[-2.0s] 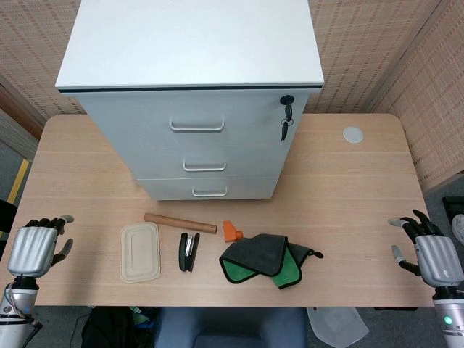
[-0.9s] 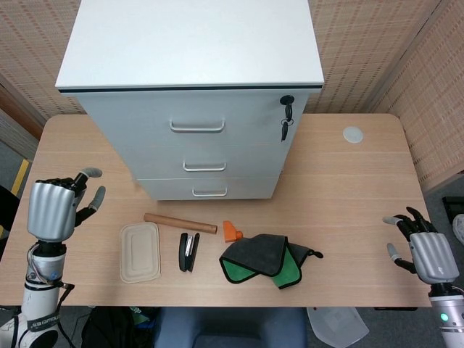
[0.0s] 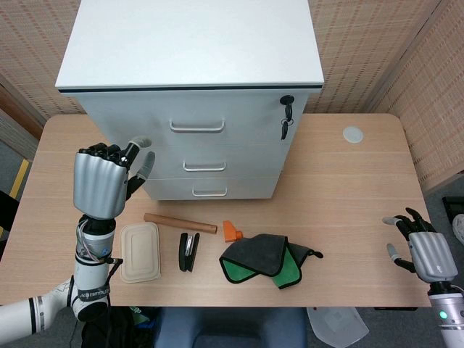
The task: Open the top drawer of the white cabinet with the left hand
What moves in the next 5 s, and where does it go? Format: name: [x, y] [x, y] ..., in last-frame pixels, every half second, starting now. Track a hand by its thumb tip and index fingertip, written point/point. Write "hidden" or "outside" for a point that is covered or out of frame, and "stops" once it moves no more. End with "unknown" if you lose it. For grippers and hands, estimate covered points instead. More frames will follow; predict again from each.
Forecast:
white drawer with lock and keys: [194, 117] [194, 117] [194, 117] [194, 118] [194, 119] [194, 122] [194, 125] [195, 129] [196, 132] stops
left robot hand: [152, 152]/[150, 144] [169, 142]/[168, 131] [177, 135]/[174, 124] [179, 133]/[172, 121] [180, 134]/[173, 123] [182, 138]/[175, 129] [181, 145]/[175, 136] [181, 153]/[175, 144] [184, 158]/[177, 149] [187, 161]/[180, 152] [187, 165]/[180, 156]

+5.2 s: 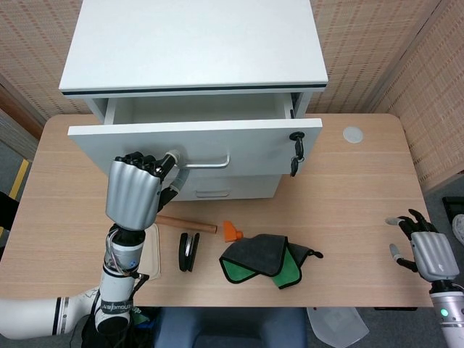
white drawer with lock and keys: [198, 136] [197, 139] [196, 144] [195, 149] [195, 150] [195, 152] stops
left robot hand: [186, 167]/[180, 159] [184, 175]/[178, 167] [182, 183]/[175, 174] [180, 193]/[173, 185] [180, 197]/[173, 190] [180, 201]/[174, 194] [179, 207]/[174, 198] [176, 214]/[170, 187] [144, 210]/[133, 186] [65, 195]/[62, 193] [22, 184]/[20, 182]

